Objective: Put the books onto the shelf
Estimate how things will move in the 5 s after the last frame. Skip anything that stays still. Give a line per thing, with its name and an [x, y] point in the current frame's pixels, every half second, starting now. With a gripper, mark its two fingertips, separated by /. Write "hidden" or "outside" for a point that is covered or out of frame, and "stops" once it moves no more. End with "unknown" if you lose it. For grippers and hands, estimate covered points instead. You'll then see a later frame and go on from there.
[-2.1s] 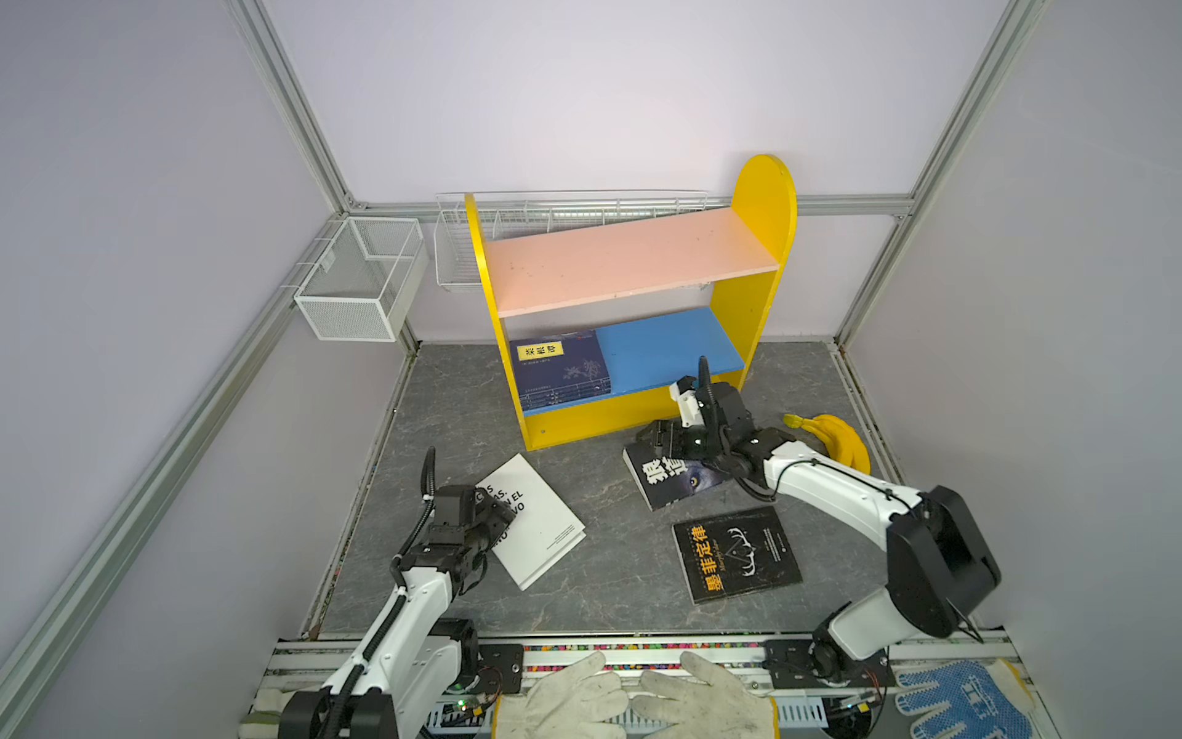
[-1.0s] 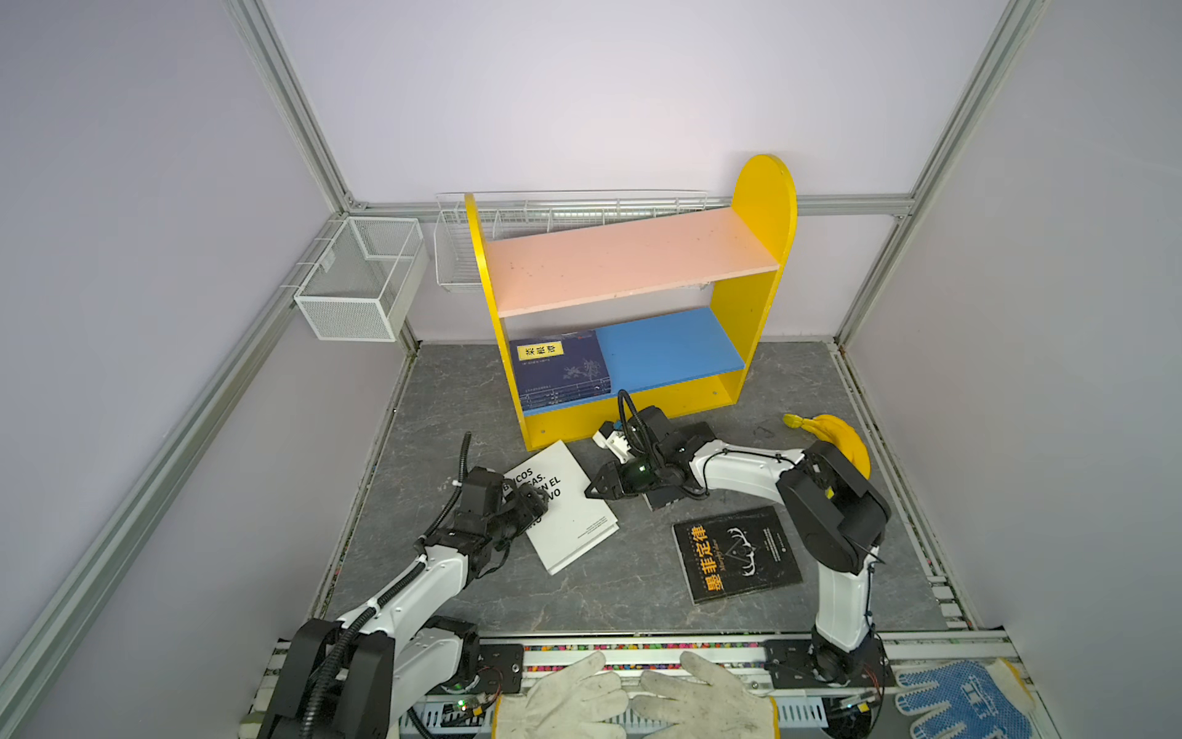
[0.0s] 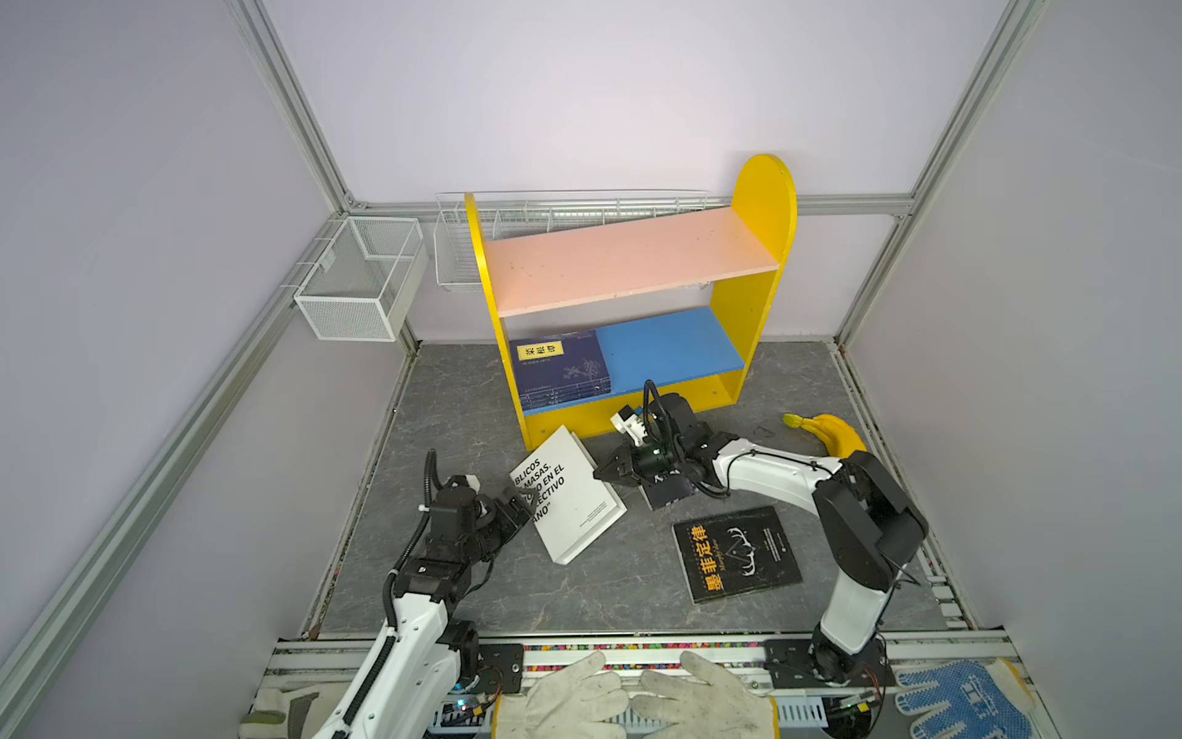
white book with black text: [569, 493] [571, 491] [571, 493] [561, 484] [555, 475] [550, 475] [542, 477] [528, 476] [497, 457] [465, 433] [436, 351]
robot's left gripper: [510, 525]/[535, 494] [532, 542]/[549, 508] [541, 536]/[552, 500] [544, 504]/[550, 475] [547, 493]/[551, 471] [550, 496]/[555, 481] [543, 503]/[551, 490] [526, 498]/[538, 485] [499, 488]/[515, 477] [468, 464]/[487, 453] [444, 389]/[467, 380]
robot's right gripper: [593, 475]/[595, 476] [596, 471]/[598, 473] [599, 474]/[600, 476] [596, 472]/[598, 473] [594, 465]/[595, 466] [591, 467]/[592, 470] [586, 474]/[590, 480] [583, 463]/[594, 472] [593, 458]/[611, 467] [607, 463]/[637, 475] [633, 437]/[670, 444]

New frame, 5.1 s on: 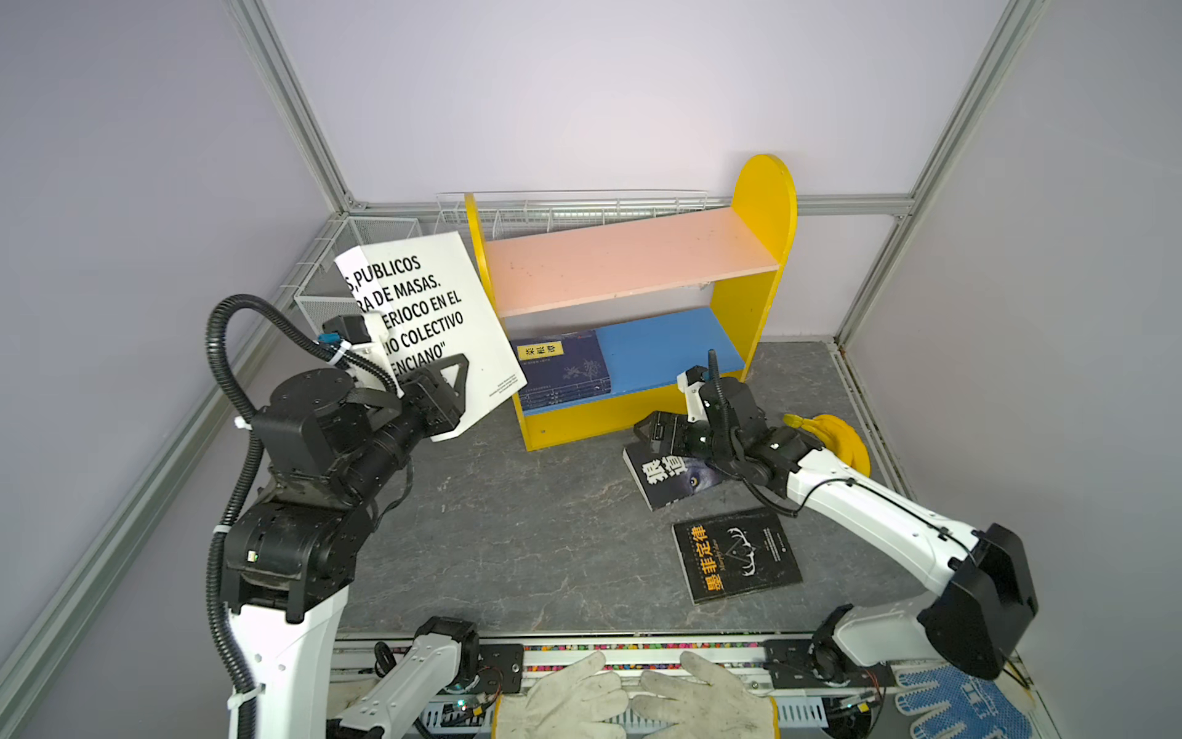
white book with black text: [430, 333] [440, 201] [483, 208] [526, 214] [531, 216] [527, 217] [519, 218] [508, 216] [494, 218] stops
robot's left gripper: [439, 367]/[463, 359] [456, 252]/[483, 249] [514, 234]/[543, 232] [522, 251]/[551, 248] [520, 268]/[571, 268] [462, 260]/[527, 262] [484, 278]/[534, 279] [503, 259]/[549, 267] [483, 272]/[531, 272] [465, 291]/[518, 290] [469, 294]/[520, 292]
robot's right gripper: [634, 428]/[672, 433] [636, 336]/[677, 331] [598, 239]/[640, 234] [569, 248]/[603, 247] [564, 244]/[594, 245] [548, 251]/[577, 249] [544, 243]/[571, 241] [536, 241]/[552, 239] [516, 252]/[529, 248] [522, 250]/[534, 250] [526, 252]/[534, 256]

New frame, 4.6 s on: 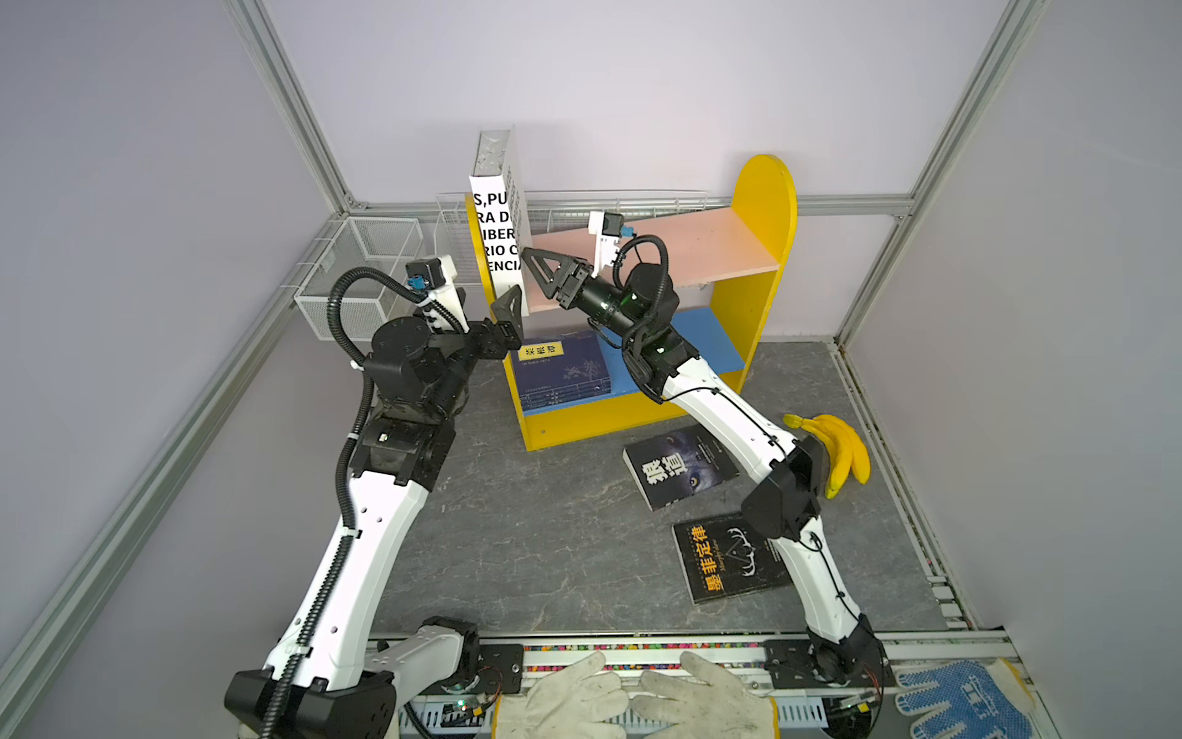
robot's left gripper: [464, 291]/[517, 290] [469, 294]/[520, 292] [474, 289]/[520, 287] [464, 235]/[523, 238] [480, 223]/[531, 225] [480, 220]/[515, 219] [475, 218]/[504, 216] [466, 218]/[503, 214] [463, 218]/[503, 213] [450, 220]/[514, 213] [444, 245]/[519, 247]
robot's right gripper: [524, 253]/[536, 255] [524, 252]/[531, 257] [520, 257]/[526, 261] [539, 266]/[550, 270] [570, 270]/[584, 272] [575, 273]/[588, 274] [582, 272]/[595, 273] [588, 272]/[601, 274] [593, 274]/[606, 277] [598, 274]/[613, 276] [615, 277]/[641, 277]

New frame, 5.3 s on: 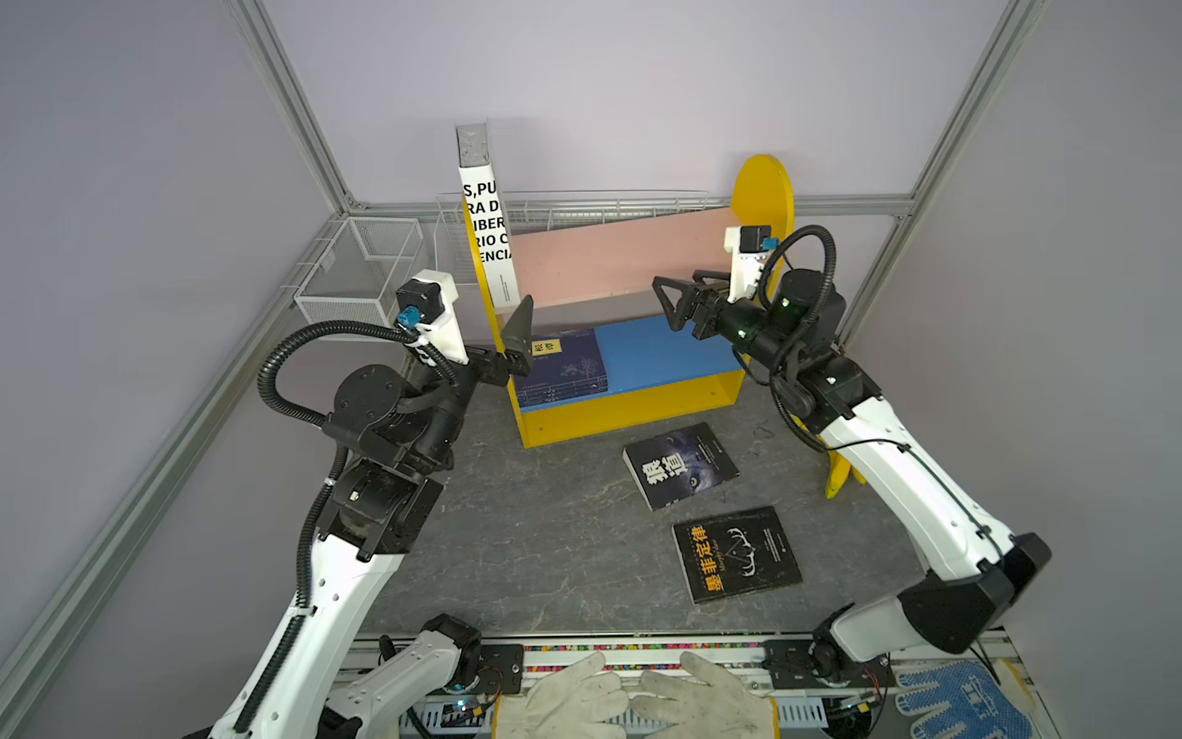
dark book with wolf cover: [680, 464] [680, 464] [680, 464] [677, 462] [671, 459] [670, 456] [673, 451] [671, 442] [669, 432] [658, 447] [658, 456]
robot's left gripper: [456, 285]/[528, 298] [575, 433]/[613, 432] [615, 478]/[647, 467] [627, 459]/[657, 446] [634, 448]/[661, 436] [636, 442]/[652, 437] [650, 429]/[651, 429] [653, 417]/[655, 416] [650, 413]/[652, 412] [632, 434]/[633, 433] [598, 450]/[624, 439]
robot's right gripper: [654, 280]/[693, 274] [718, 394]/[760, 396] [712, 442]/[747, 449] [703, 453]/[731, 461] [695, 453]/[717, 460] [691, 453]/[715, 461] [709, 428]/[735, 444] [700, 445]/[720, 471] [679, 444]/[694, 471] [672, 445]/[679, 463] [675, 450]/[678, 455]

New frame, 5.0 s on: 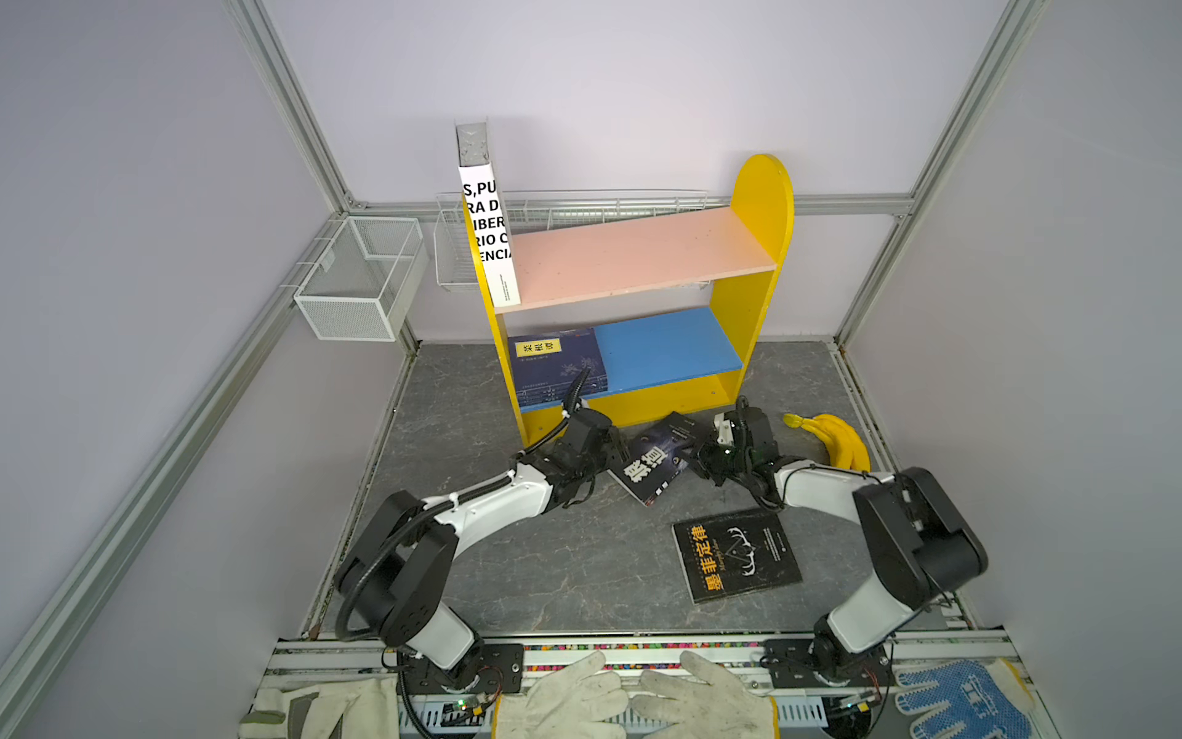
dark book with wolf cover: [658, 456] [692, 364] [726, 272] [694, 251] [676, 246] [654, 236] [597, 198] [577, 205] [583, 214] [581, 209] [577, 197]
robot's left gripper: [599, 450]/[624, 439] [565, 426]/[603, 415] [619, 413]/[655, 417] [642, 329]/[678, 336] [636, 293]/[662, 292] [639, 271]/[644, 270] [582, 236]/[589, 235] [561, 259]/[569, 259] [548, 251]/[576, 249] [553, 264]/[583, 259] [572, 247]/[576, 246]
robot's right gripper: [675, 450]/[678, 455] [694, 382]/[698, 385] [743, 285]/[745, 288] [713, 266]/[714, 270] [698, 262]/[696, 265] [680, 260]/[676, 265] [648, 252]/[640, 255] [628, 279]/[613, 278] [623, 277]/[619, 278] [617, 265]/[613, 267] [616, 258]/[610, 259]

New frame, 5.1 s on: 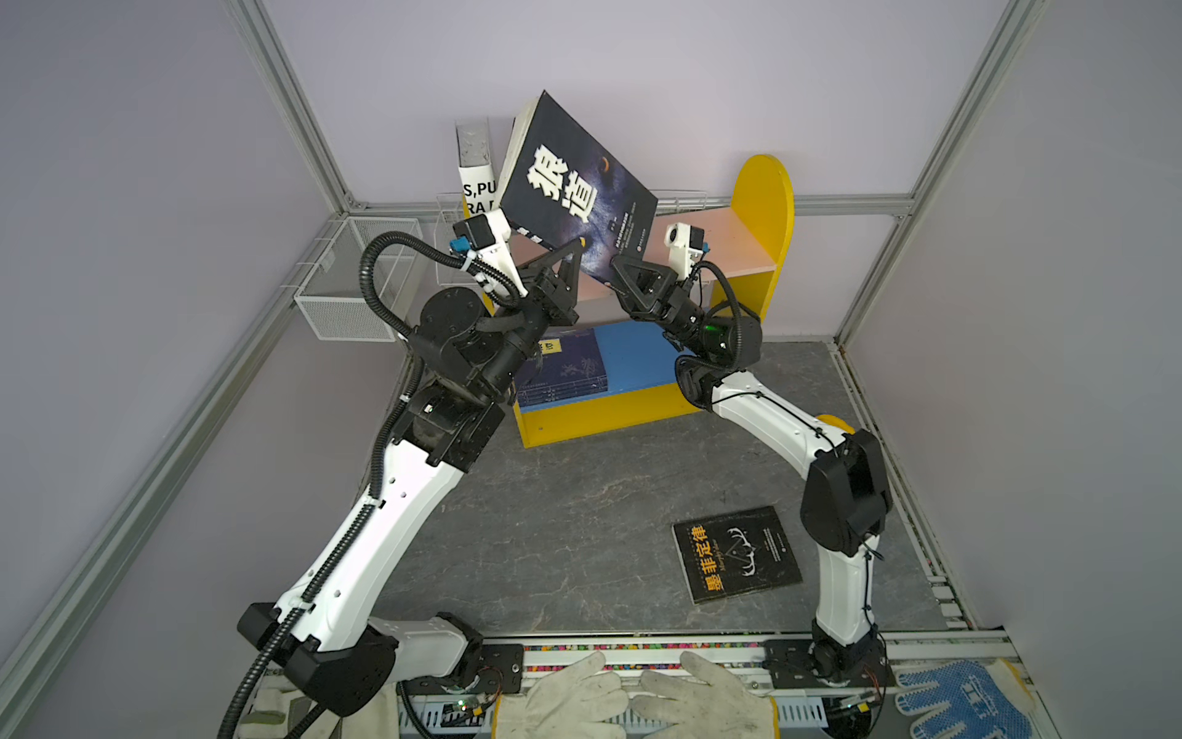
dark book with wolf cover: [576, 194] [539, 188] [529, 206] [524, 204] stops
robot's left gripper: [570, 246]/[575, 245] [541, 224]/[549, 223] [533, 246]/[541, 245] [525, 238]/[533, 237] [522, 239]/[530, 239] [511, 229]/[533, 227] [519, 238]/[533, 236] stops
robot's right gripper: [616, 257]/[607, 259] [613, 268]/[615, 276] [575, 246]/[589, 247] [553, 260]/[569, 261] [547, 262]/[563, 263] [542, 264]/[558, 264] stops

